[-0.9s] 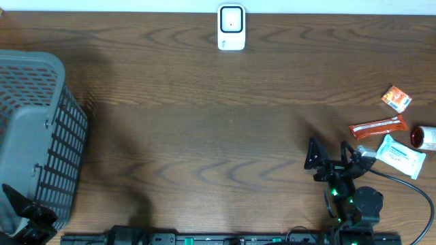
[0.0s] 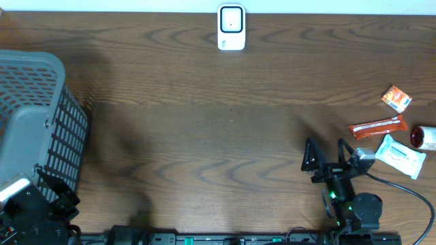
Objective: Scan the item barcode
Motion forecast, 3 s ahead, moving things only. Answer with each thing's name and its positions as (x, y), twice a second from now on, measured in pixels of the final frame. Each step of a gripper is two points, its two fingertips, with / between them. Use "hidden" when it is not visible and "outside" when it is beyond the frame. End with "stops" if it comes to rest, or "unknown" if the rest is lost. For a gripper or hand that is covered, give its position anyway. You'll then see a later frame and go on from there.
robot's left gripper: outside/(38, 169) outside/(34, 178) (45, 166)/(87, 150) (108, 141)/(141, 139) stops

